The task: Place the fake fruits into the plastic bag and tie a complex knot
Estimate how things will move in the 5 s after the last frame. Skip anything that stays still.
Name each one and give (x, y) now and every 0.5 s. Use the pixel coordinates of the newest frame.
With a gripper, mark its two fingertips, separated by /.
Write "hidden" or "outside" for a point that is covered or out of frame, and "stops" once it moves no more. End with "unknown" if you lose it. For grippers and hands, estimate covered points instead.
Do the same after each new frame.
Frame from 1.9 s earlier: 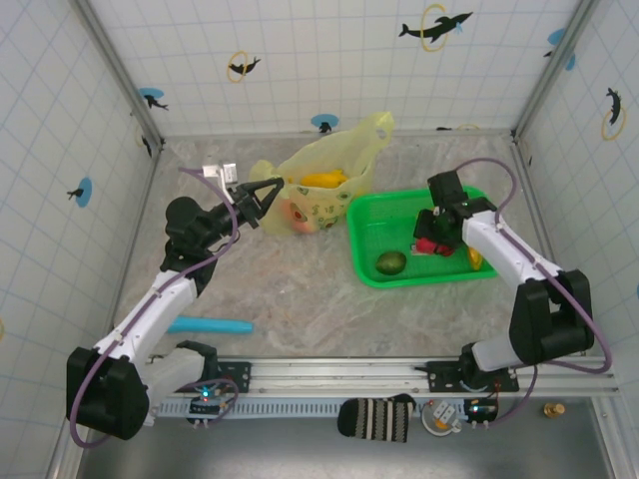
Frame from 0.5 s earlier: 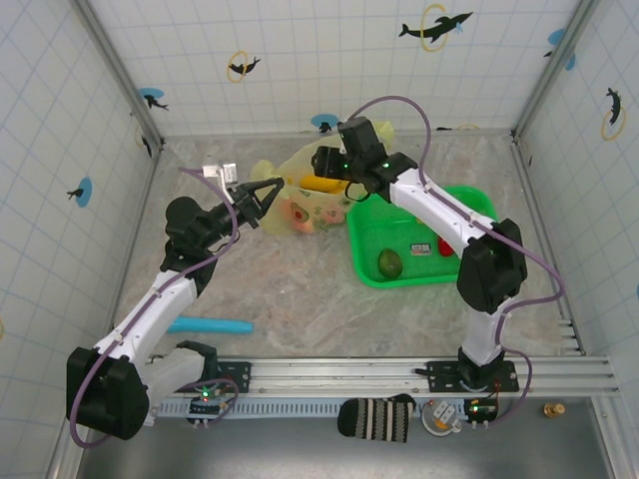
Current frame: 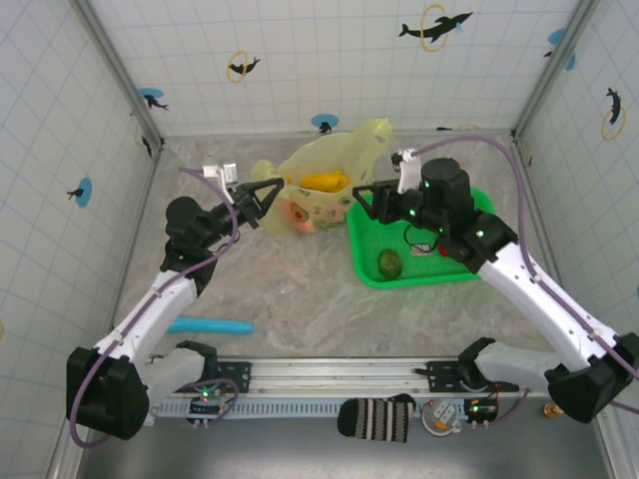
yellow plastic bag with avocado print: (319, 186) (319, 186) (319, 185) (320, 185) (318, 189) (315, 194) (315, 204) (320, 221) (325, 239) (326, 246) (326, 247)
green plastic basket: (426, 237) (428, 237) (428, 225) (437, 190) (440, 181) (441, 179) stops
red strawberry-like fruit: (333, 214) (333, 214) (335, 213) (335, 213) (334, 217) (333, 223) (332, 233) (335, 251) (337, 268) stops
dark green avocado: (389, 263) (389, 263) (388, 251) (391, 209) (394, 195) (395, 189) (396, 186) hidden hidden (395, 186) hidden
red apple: (446, 243) (448, 242) (449, 234) (457, 206) hidden hidden hidden hidden hidden hidden (460, 191)
large orange-yellow bananas: hidden (461, 226) (463, 218) (471, 189) (474, 181) stops
yellow banana bunch: (323, 186) (323, 186) (323, 186) (323, 186) (320, 189) (317, 193) (319, 205) (328, 228) (338, 252) stops
pink-orange peach: (297, 215) (297, 215) (297, 215) (297, 215) (295, 218) (294, 223) (292, 233) (292, 253) (292, 273) (292, 276) (292, 278)
robot's left gripper: (281, 181)/(281, 181) (281, 181)/(281, 181) (279, 181)/(279, 181) (278, 182)/(278, 182) (278, 183)/(279, 183) (273, 178)/(274, 178) (269, 184)/(270, 184) (260, 151)/(260, 151) (284, 161)/(284, 161) (284, 179)/(284, 179) (286, 184)/(286, 185)
robot's right gripper: (354, 190)/(372, 187) (366, 314)/(384, 307) (378, 287)/(411, 285) (401, 230)/(434, 239) (396, 200)/(426, 205) (378, 171)/(411, 165) (366, 129)/(373, 128) (386, 112)/(387, 112) (396, 166)/(414, 165) (394, 177)/(422, 161) (314, 222)/(324, 196)

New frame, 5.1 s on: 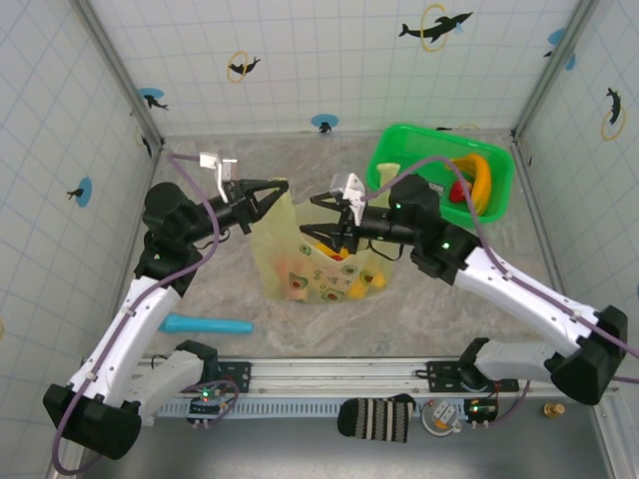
yellow plastic bag with avocado print: (326, 247) (326, 248) (326, 248) (326, 248) (327, 249) (327, 252) (327, 254) (329, 256) stops
red strawberry-like fruit: (337, 264) (337, 266) (337, 269) (337, 272) (338, 273) stops
pink-orange peach: (293, 278) (293, 279) (293, 280) (294, 280) (294, 281) (296, 283) (298, 285) (300, 287) (302, 289) stops
robot's left gripper: (286, 185)/(286, 185) (288, 186)/(289, 190) (289, 191)/(289, 191) (288, 186)/(290, 194) (269, 184)/(281, 200) (270, 201)/(287, 218) (296, 203)/(306, 226) (305, 212)/(312, 228) (311, 217)/(315, 227) (314, 224)/(314, 224) (315, 225)/(317, 231)
robot's right gripper: (303, 227)/(312, 201) (278, 210)/(289, 186) (273, 206)/(279, 178) (268, 198)/(267, 196) (280, 186)/(280, 186) (282, 183)/(282, 183) (282, 192)/(282, 192) (290, 203)/(290, 203) (295, 203)/(295, 203) (298, 203)/(298, 203) (301, 201)/(301, 201)

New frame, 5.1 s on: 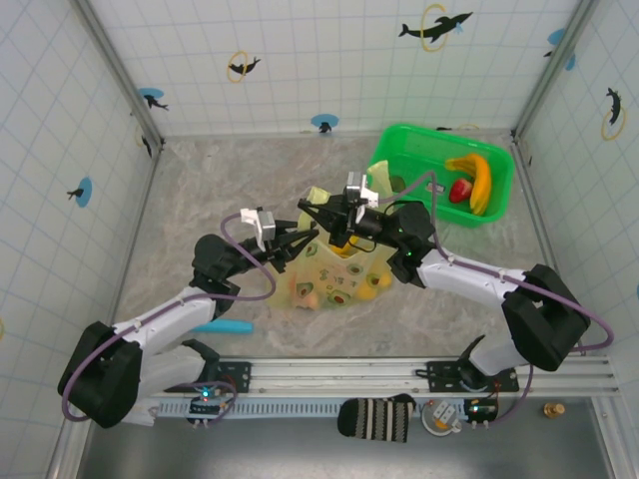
yellow plastic bag with avocado print: (333, 258) (333, 258) (330, 251) (329, 248) (329, 247) (326, 247) (321, 242) (322, 244) stops
red strawberry-like fruit: (338, 277) (338, 277) (337, 275) (336, 273) (335, 272) (333, 270) (323, 261) (327, 255) (333, 251) stops
yellow banana bunch: (344, 253) (344, 253) (342, 257) (341, 258) (340, 258) (339, 257) (334, 250) stops
pink-orange peach: (304, 292) (303, 291) (298, 286) (295, 283) (294, 283) (293, 281) (290, 269) (291, 271) (294, 272) stops
robot's left gripper: (315, 225)/(317, 231) (316, 225)/(317, 225) (296, 206)/(296, 206) (291, 208)/(291, 208) (292, 209)/(292, 209) (293, 208)/(293, 208) (310, 191)/(310, 191) (321, 201)/(321, 201) (321, 200)/(322, 201) (320, 201)/(323, 205) (319, 195)/(323, 201)
robot's right gripper: (301, 201)/(301, 201) (305, 209)/(312, 183) (378, 214)/(399, 178) (392, 207)/(413, 186) (367, 175)/(376, 158) (357, 180)/(357, 180) (331, 196)/(331, 196) (327, 182)/(327, 182) (322, 195)/(322, 195) (320, 201)/(320, 201) (315, 206)/(315, 206)

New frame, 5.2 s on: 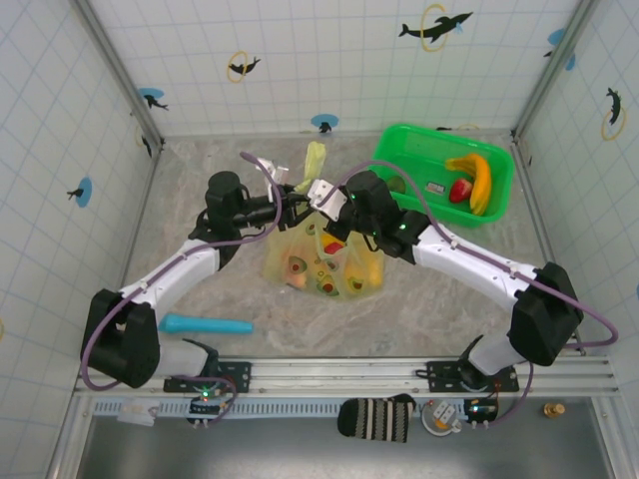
robot's left gripper: (319, 196)/(323, 202) (321, 200)/(321, 200) (320, 206)/(320, 207) (321, 214)/(321, 214) (326, 219)/(326, 219) (325, 216)/(326, 219) (324, 212)/(324, 212) (322, 209)/(322, 209) (323, 210)/(323, 211) stops
robot's right gripper: (314, 206)/(314, 206) (315, 206)/(316, 205) (341, 209)/(361, 183) (324, 162)/(335, 145) (317, 168)/(321, 159) (336, 164)/(336, 164) (340, 192)/(340, 192) (337, 230)/(337, 230) (330, 228)/(330, 228) (333, 223)/(333, 223) (333, 220)/(333, 220)

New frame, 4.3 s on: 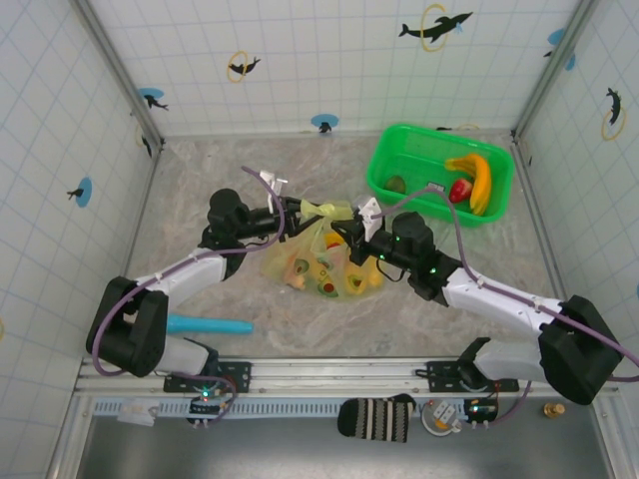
yellow plastic bag with avocado print: (324, 254) (324, 254) (324, 254) (324, 254) (324, 254) (328, 261) (330, 266) (329, 270) stops
red strawberry-like fruit: (335, 252) (335, 252) (335, 252) (335, 252) (335, 252) (339, 257) (340, 262) (340, 264) (338, 265) (336, 269) (332, 268)
yellow banana bunch: (337, 246) (337, 246) (337, 246) (337, 246) (337, 246) (339, 251) (339, 255) (339, 258) (336, 259) stops
robot's left gripper: (323, 209)/(324, 213) (322, 208)/(325, 214) (322, 207)/(326, 217) (329, 207)/(332, 216) (336, 211)/(336, 211) (340, 230)/(340, 230) (337, 243)/(337, 243) (337, 246)/(337, 247) (331, 241)/(331, 241) stops
robot's right gripper: (333, 224)/(333, 224) (333, 223)/(333, 223) (331, 222)/(331, 222) (326, 226)/(326, 226) (325, 228)/(326, 227) (364, 207)/(379, 191) (351, 216)/(354, 212) (332, 240)/(332, 235) (339, 248)/(338, 239) (332, 254)/(331, 239) (328, 247)/(328, 247)

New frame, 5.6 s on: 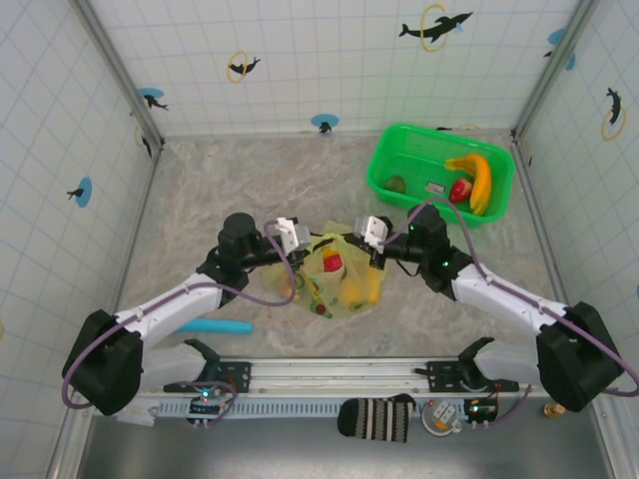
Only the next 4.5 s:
robot's left gripper: (331, 239)/(331, 239) (332, 237)/(332, 237) (333, 242)/(333, 242) (332, 251)/(332, 251) (334, 256)/(334, 256) (335, 258)/(336, 259) (334, 261)/(334, 261) (336, 266)/(336, 266) stops
robot's right gripper: (342, 236)/(342, 236) (348, 224)/(348, 224) (342, 218)/(344, 213) (343, 220)/(349, 211) (353, 232)/(364, 219) (353, 199)/(363, 194) (336, 230)/(342, 232) (334, 252)/(345, 258) (331, 254)/(342, 263) (325, 243)/(328, 248)

